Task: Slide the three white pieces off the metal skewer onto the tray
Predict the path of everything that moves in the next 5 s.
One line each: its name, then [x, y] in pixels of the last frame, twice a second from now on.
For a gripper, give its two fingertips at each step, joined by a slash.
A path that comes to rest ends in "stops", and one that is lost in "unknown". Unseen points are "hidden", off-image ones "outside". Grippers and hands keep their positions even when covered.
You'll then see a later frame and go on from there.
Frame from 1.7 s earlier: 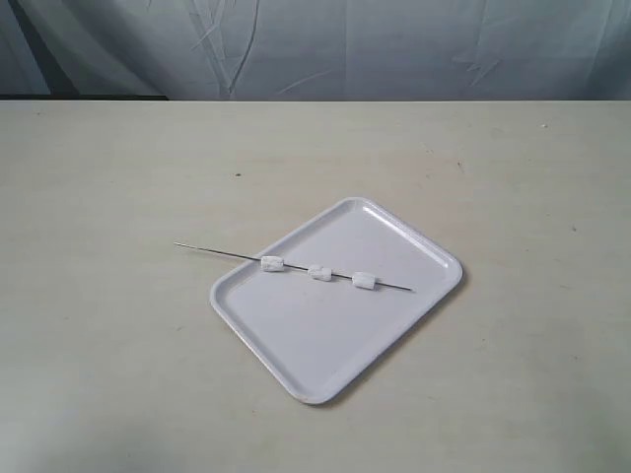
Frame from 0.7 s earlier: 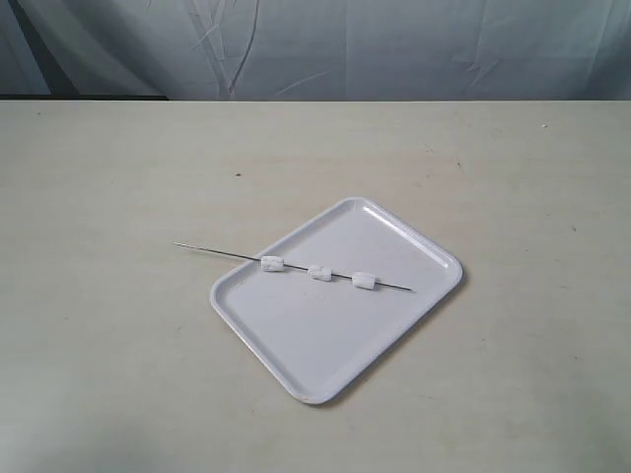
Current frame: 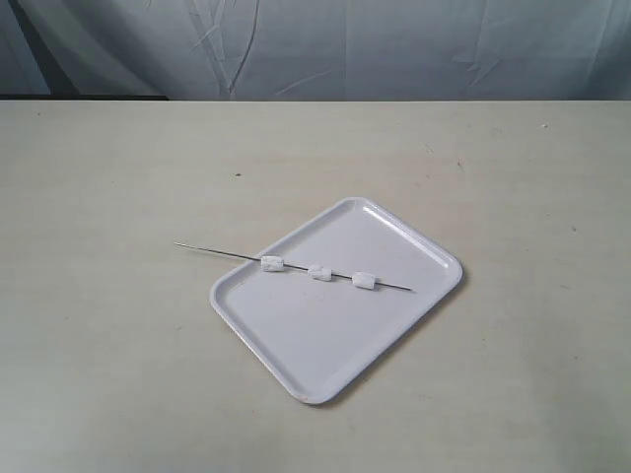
white piece 1: [364, 281] [364, 281] [364, 281] [364, 281] [364, 281] [364, 281] [364, 281] [364, 281] [364, 281] [361, 275] [353, 261]
robot's left gripper: outside outside outside outside [156, 115]/[158, 117] [210, 207]/[227, 232] [229, 227]/[237, 256] [228, 229]/[237, 258] [219, 238]/[228, 267] [224, 253]/[233, 277] [230, 266]/[232, 270]
robot's right gripper: outside outside outside outside [628, 112]/[628, 112] [473, 219]/[473, 219] [465, 256]/[465, 256] stops

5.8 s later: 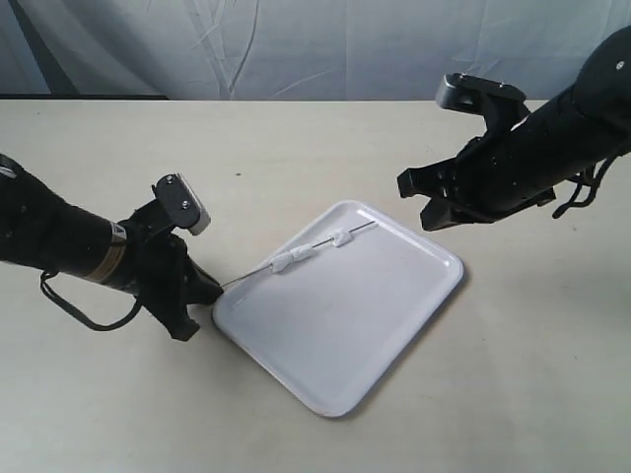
metal skewer: [269, 266] [271, 251] [271, 261] [272, 268] [275, 271] [274, 272] [264, 274] [253, 284] [257, 283] [260, 282] [263, 281]
white piece 1: [341, 237] [347, 216] [353, 213] [354, 220] [357, 222] [356, 220] [349, 220] [340, 225] [346, 220] [353, 215] [359, 211]
white piece 2: [303, 252] [308, 235] [313, 236] [316, 241] [323, 243] [323, 240] [315, 241] [306, 248] [309, 246] [313, 244] [317, 241]
white piece 3: [281, 261] [287, 245] [292, 249] [295, 254] [301, 256] [302, 255] [294, 255] [284, 263] [288, 261] [292, 259] [297, 256]
robot's left gripper: [218, 295]/[219, 296] [221, 284]/[222, 285] [231, 297]/[232, 298] [230, 302]/[231, 303] [236, 306]/[237, 306] [237, 307]/[238, 307] [226, 310]/[227, 311] [215, 325]/[216, 326] [211, 331]/[212, 331] stops
robot's right gripper: [426, 219]/[426, 219] [404, 220]/[422, 223] [347, 192]/[367, 209] [350, 216]/[370, 232] [343, 213]/[362, 230] [346, 214]/[354, 222] [341, 214]/[348, 221] [334, 217]/[341, 224] [337, 215]/[344, 222] [352, 206]/[359, 213] [353, 203]/[360, 210]

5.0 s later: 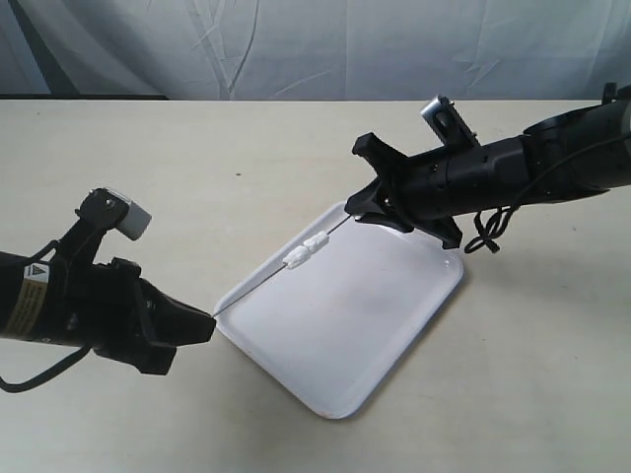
metal skewer: [263, 281] [279, 291] [295, 301] [302, 307] [296, 305] [290, 304] [287, 303] [287, 303] [290, 301] [298, 312] [298, 314]
white piece 1: [359, 211] [354, 207] [348, 203] [343, 201] [339, 201] [335, 200] [332, 199] [332, 199] [334, 197] [353, 204] [355, 206]
white piece 2: [317, 241] [312, 269] [307, 296] [301, 313] [293, 314] [286, 315] [282, 314] [282, 314] [287, 311] [293, 325] [285, 338]
white piece 3: [297, 256] [295, 288] [294, 321] [290, 340] [281, 342] [274, 343] [268, 342] [269, 342] [275, 339] [277, 353] [269, 367]
robot's left gripper: [209, 333]/[210, 334] [206, 345]/[210, 348] [208, 361]/[221, 371] [243, 400]/[255, 412] [251, 403]/[264, 416] [245, 401]/[259, 416] [248, 404]/[257, 413] [252, 408]/[253, 409] [264, 412]/[264, 412] [265, 408]/[266, 409] [260, 414]/[261, 414]
robot's right gripper: [353, 203]/[360, 210] [348, 213]/[355, 218] [338, 201]/[343, 204] [333, 198]/[338, 201] [328, 197]/[333, 200] [325, 198]/[329, 201] [321, 195]/[326, 198] [321, 195]/[325, 198] [324, 191]/[329, 194] [328, 188]/[336, 193] [330, 185]/[338, 191]

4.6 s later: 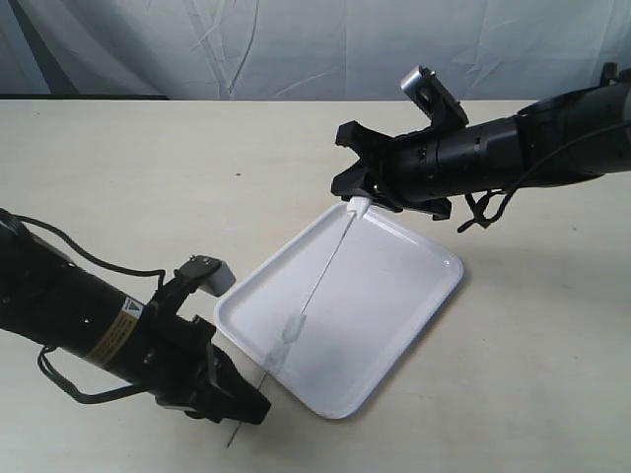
metal skewer: [300, 315] [298, 313] [296, 299] [294, 278] [294, 278] [296, 279] [293, 291] [278, 285] [278, 249] [293, 227] [303, 224]
white piece 1: [358, 206] [354, 206] [349, 195] [341, 177] [343, 171] [352, 162] [369, 138] [378, 169] [347, 235] [321, 261] [319, 260]
white piece 2: [294, 328] [283, 341] [279, 334] [280, 313] [279, 313] [281, 313] [277, 323] [263, 317] [265, 282] [282, 261] [292, 259]
white piece 3: [277, 357] [267, 370] [264, 362] [266, 341] [266, 341] [267, 342] [263, 352] [250, 344] [255, 308] [272, 288] [283, 286]
robot's left gripper: [263, 413]/[264, 414] [260, 414]/[261, 414] [260, 402]/[261, 403] [265, 381]/[266, 381] [264, 380]/[265, 381] [264, 380]/[265, 381] [261, 390]/[262, 391] [250, 391]/[251, 392] [260, 340]/[261, 340] [279, 322]/[280, 322] [285, 327]/[285, 327]
robot's right gripper: [331, 186]/[339, 192] [330, 186]/[338, 191] [322, 166]/[343, 181] [323, 171]/[345, 183] [333, 175]/[341, 179] [345, 169]/[353, 173] [359, 150]/[367, 154] [368, 158]/[376, 161] [346, 238]/[359, 243] [307, 253]/[325, 260] [298, 246]/[316, 253]

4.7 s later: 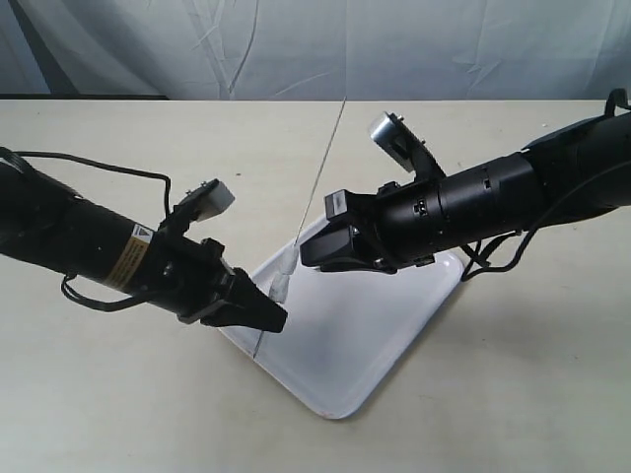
metal skewer: [300, 228] [306, 222] [312, 217] [323, 207] [319, 225] [299, 254] [286, 296] [282, 328] [275, 295] [273, 240] [275, 225]
white piece 2: [289, 260] [294, 258] [300, 255] [307, 249] [312, 248] [312, 210] [323, 178] [346, 151] [355, 213] [341, 281] [334, 290]
white piece 3: [279, 288] [285, 284] [291, 281] [298, 271] [293, 287] [280, 320] [268, 359] [258, 397] [255, 360] [260, 305] [264, 289]
robot's left gripper: [281, 325]/[282, 325] [286, 328]/[287, 328] [295, 320]/[296, 320] [301, 305]/[302, 305] [294, 323]/[295, 323] [285, 360]/[286, 360] [269, 411]/[269, 411] [256, 453]/[257, 453] [255, 409]/[255, 409] [271, 344]/[271, 343] [271, 329]/[272, 329]
robot's right gripper: [301, 253]/[319, 260] [298, 245]/[316, 253] [297, 241]/[315, 249] [298, 239]/[311, 245] [306, 237]/[314, 241] [307, 201]/[315, 204] [321, 168]/[329, 172] [343, 138]/[352, 142] [340, 194]/[349, 196] [330, 263]/[351, 267] [291, 276]/[310, 282]

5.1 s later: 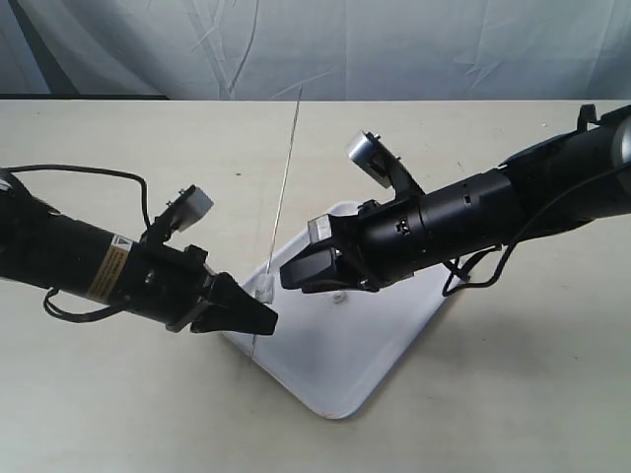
metal skewer: [276, 225] [283, 216] [284, 225] [276, 272] [268, 335] [268, 328] [272, 311] [283, 276] [293, 242] [296, 262] [317, 296]
white piece 3: [264, 288] [271, 278] [277, 260] [284, 227] [295, 189] [318, 206] [334, 225] [338, 247] [341, 269] stops
robot's left gripper: [273, 328]/[273, 328] [285, 315]/[285, 315] [282, 319]/[283, 319] [275, 407]/[276, 407] [264, 461]/[264, 461] outside [266, 422]/[267, 422] [278, 373]/[278, 373] [294, 332]/[295, 332] [303, 355]/[304, 355] [294, 375]/[305, 371]
robot's right gripper: [280, 276]/[300, 281] [269, 275]/[289, 280] [270, 265]/[278, 267] [288, 236]/[297, 238] [291, 190]/[300, 192] [305, 172]/[315, 174] [340, 251]/[350, 250] [330, 276]/[360, 274] [322, 214]/[353, 209] [322, 193]/[354, 188] [321, 195]/[352, 190]

